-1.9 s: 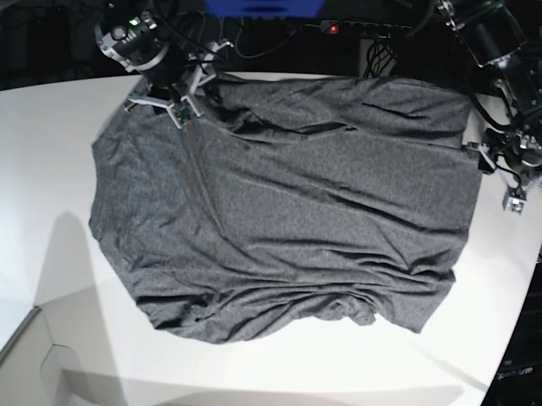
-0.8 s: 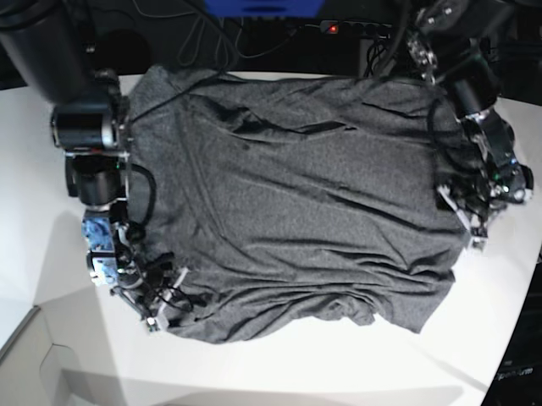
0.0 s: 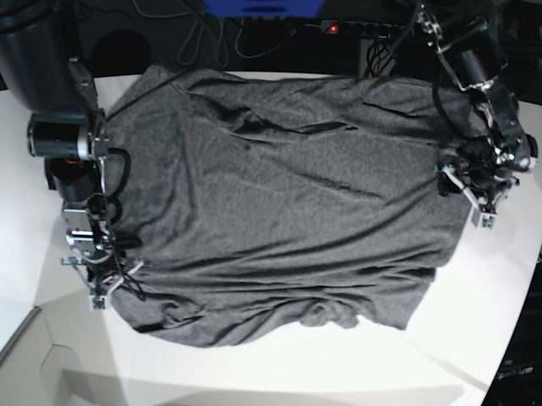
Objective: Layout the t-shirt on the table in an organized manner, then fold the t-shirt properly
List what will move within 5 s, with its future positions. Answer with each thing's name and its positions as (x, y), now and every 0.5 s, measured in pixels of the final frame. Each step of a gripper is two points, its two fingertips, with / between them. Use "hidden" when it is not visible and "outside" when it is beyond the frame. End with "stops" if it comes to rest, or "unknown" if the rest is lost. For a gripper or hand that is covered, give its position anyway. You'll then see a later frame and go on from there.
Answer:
robot's left gripper: (464, 188)/(439, 183) (474, 184)/(449, 178) (436, 288)/(409, 280) (365, 295)/(341, 290) (421, 282)/(396, 283) (450, 302)/(425, 305) (487, 300)/(464, 310) (508, 181)/(480, 185) (493, 103)/(466, 105) (476, 101)/(450, 100) (464, 111)/(463, 111)
robot's right gripper: (116, 282)/(115, 282) (114, 297)/(113, 297) (115, 293)/(114, 293) (122, 228)/(121, 228) (113, 193)/(112, 193) (87, 185)/(86, 185) (84, 170)/(74, 170) (72, 146)/(45, 144) (78, 130)/(51, 128) (104, 116)/(77, 116) (148, 90)/(120, 96)

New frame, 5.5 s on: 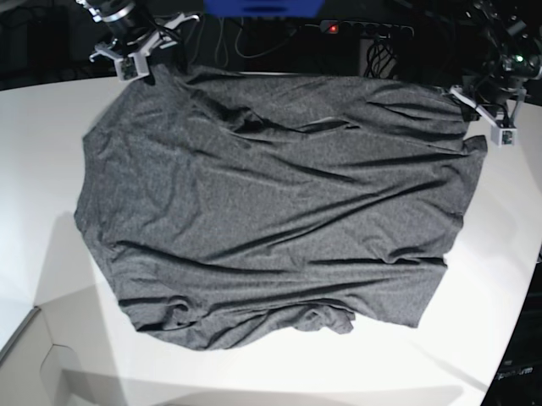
grey long-sleeved t-shirt: (270, 200) (270, 200) (269, 202) (268, 211) (267, 216) (267, 217) (267, 220) stops
robot's left gripper: (466, 116)/(465, 116) (466, 117)/(465, 117) (467, 120)/(466, 120) (483, 142)/(482, 142) (513, 161)/(512, 161) (500, 180)/(499, 180) (491, 176)/(490, 176) (479, 168)/(471, 166) (478, 153)/(469, 151) (493, 156)/(456, 147) (487, 150)/(450, 148)
robot's right gripper: (185, 68)/(157, 77) (196, 68)/(169, 77) (183, 71)/(181, 71) (159, 93)/(157, 94) (174, 96)/(172, 97) (169, 130)/(167, 131) (164, 149)/(162, 150) (159, 157)/(158, 157) (160, 151)/(159, 152) (166, 140)/(154, 146) (172, 138)/(144, 152)

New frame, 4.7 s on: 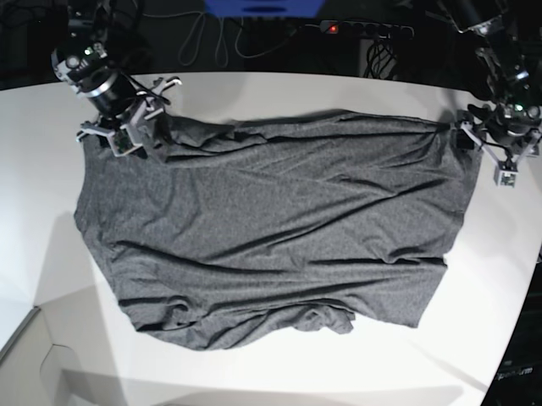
grey long-sleeved t-shirt: (268, 222) (268, 222) (268, 222) (268, 221) (268, 221) (269, 219) (271, 218) (272, 217) (271, 217) (270, 217) (270, 210)
robot's left gripper: (501, 151)/(463, 146) (483, 146)/(447, 145) (486, 142)/(451, 144) (471, 145)/(456, 145) (462, 149)/(460, 149) (487, 151)/(486, 151) (488, 153)/(487, 153) (489, 153)/(487, 153) (489, 153)/(487, 153) (499, 173)/(497, 173) (501, 173)/(499, 173)
robot's right gripper: (169, 140)/(147, 151) (173, 131)/(146, 145) (174, 127)/(146, 142) (200, 97)/(174, 114) (217, 79)/(191, 97) (232, 87)/(206, 106) (250, 111)/(225, 128) (257, 122)/(233, 137) (248, 133)/(246, 133) (258, 98)/(256, 99) (264, 72)/(263, 73)

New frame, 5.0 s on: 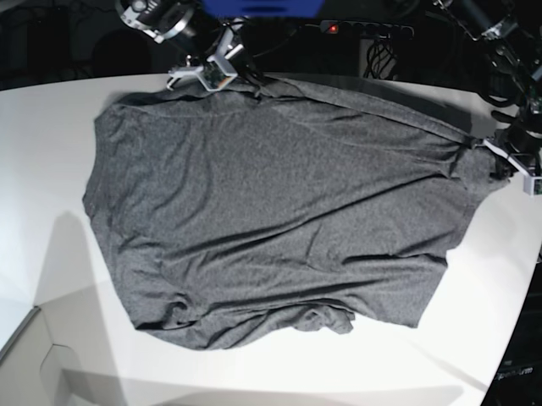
grey long-sleeved t-shirt: (270, 210) (267, 211) (261, 218) (256, 222) (254, 226) (253, 228) stops
robot's left gripper: (501, 173)/(499, 173) (509, 193)/(507, 192) (491, 213)/(489, 213) (483, 228)/(482, 228) (477, 243)/(476, 243) (461, 257)/(460, 257) (456, 253)/(455, 252) (466, 254)/(456, 253) (506, 265)/(483, 266) (478, 217)/(456, 219) (475, 221)/(453, 224)
robot's right gripper: (264, 72)/(263, 73) (264, 86)/(262, 87) (244, 131)/(243, 133) (235, 154)/(234, 155) (233, 179)/(232, 180) (231, 193)/(230, 194) (230, 196)/(228, 197) (230, 196)/(228, 198) (198, 206)/(165, 229) (179, 146)/(146, 166) (165, 127)/(130, 146)

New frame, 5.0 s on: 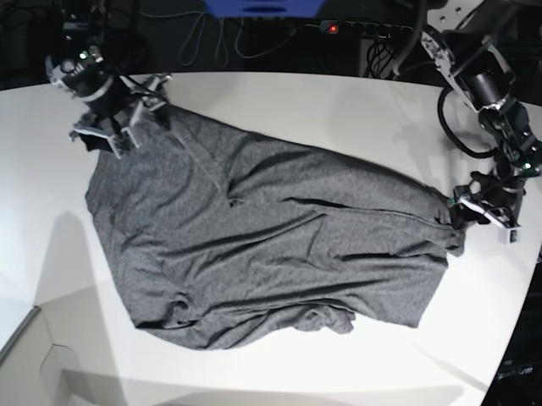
grey long-sleeved t-shirt: (252, 230) (252, 230) (252, 230) (259, 227) (265, 221) (273, 205) (282, 195) (287, 190) stops
robot's left gripper: (475, 221)/(453, 224) (467, 220)/(446, 225) (459, 221)/(455, 222) (468, 219)/(465, 220) (481, 208)/(478, 209) (485, 179)/(483, 179) (500, 162)/(498, 163) (499, 146)/(496, 147) (497, 139)/(493, 139) (512, 131)/(496, 135) (534, 182)/(517, 186)
robot's right gripper: (165, 127)/(130, 146) (164, 98)/(129, 116) (173, 102)/(138, 118) (177, 103)/(145, 118) (143, 100)/(140, 101) (143, 75)/(140, 77) (144, 73)/(141, 75) (144, 73)/(141, 75) (148, 71)/(135, 78) (120, 91)/(96, 98) (110, 184)/(85, 189)

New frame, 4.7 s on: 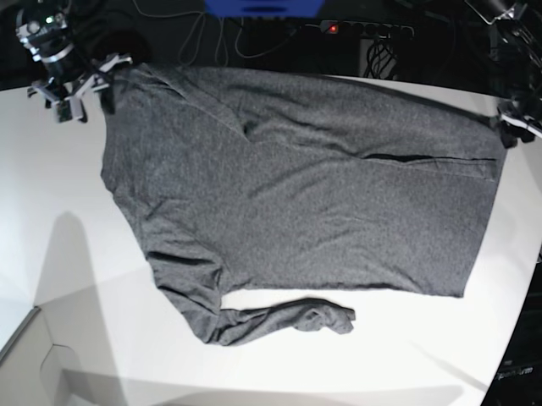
grey long-sleeved t-shirt: (288, 186) (288, 186) (288, 186) (288, 186) (288, 186) (288, 186) (288, 186) (288, 186) (289, 180) (292, 171) (291, 160)
robot's left gripper: (522, 143)/(506, 147) (533, 223)/(516, 227) (526, 265)/(509, 268) (499, 283)/(484, 289) (485, 265)/(469, 270) (474, 258)/(457, 262) (471, 252)/(465, 253) (468, 258)/(467, 258) (478, 257)/(477, 258) (483, 253)/(482, 253) (497, 229)/(496, 229)
robot's right gripper: (111, 112)/(88, 119) (122, 250)/(94, 254) (167, 260)/(144, 262) (167, 260)/(144, 260) (172, 259)/(150, 260) (172, 257)/(150, 257) (173, 256)/(152, 257) (159, 251)/(157, 251) (152, 247)/(150, 247) (141, 229)/(139, 229) (136, 182)/(134, 183)

